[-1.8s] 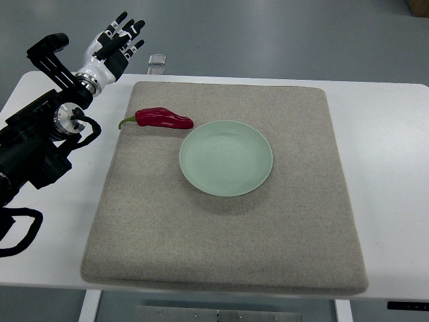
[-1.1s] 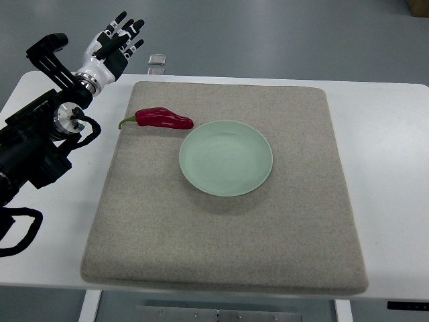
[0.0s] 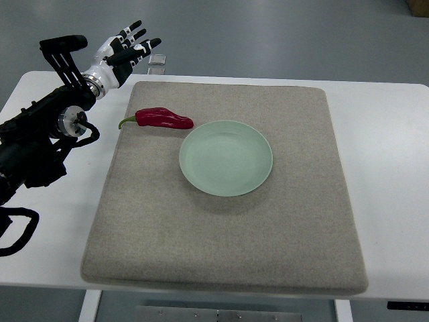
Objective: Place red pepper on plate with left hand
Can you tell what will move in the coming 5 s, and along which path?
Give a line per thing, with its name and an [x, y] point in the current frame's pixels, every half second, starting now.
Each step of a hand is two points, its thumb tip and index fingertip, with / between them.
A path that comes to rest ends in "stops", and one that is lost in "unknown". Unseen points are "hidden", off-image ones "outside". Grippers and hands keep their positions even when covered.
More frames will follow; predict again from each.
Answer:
red pepper: [161, 119] [161, 119] [161, 119] [161, 119] [161, 119] [161, 119] [159, 122] [159, 113] [186, 115] [217, 133] [228, 145]
black and white robot hand: [160, 41]/[140, 21] [184, 84]/[175, 48] [184, 125]/[190, 81] [168, 134]/[189, 93] [161, 139]/[187, 99] [162, 138]/[184, 107] [165, 132]/[178, 117] [167, 120]/[177, 110] [192, 122]/[203, 112] [222, 141]/[235, 132] [228, 149]/[243, 138]

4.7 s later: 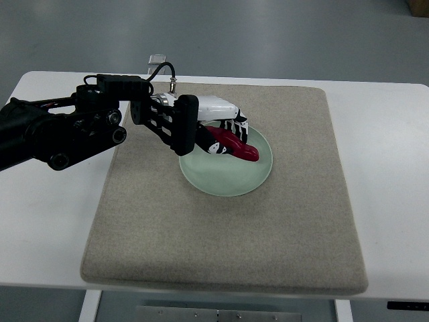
red pepper: [227, 142] [229, 147] [230, 153] [231, 158] stops
black and white robot hand: [231, 151]/[245, 142] [226, 147]/[243, 135] [221, 143]/[240, 127] [212, 132]/[230, 112] [188, 89]/[185, 66] [164, 46]/[140, 20] [147, 24]/[119, 3] [139, 17]/[118, 4] [135, 9]/[121, 1] [136, 14]/[122, 4] [138, 16]/[124, 6]

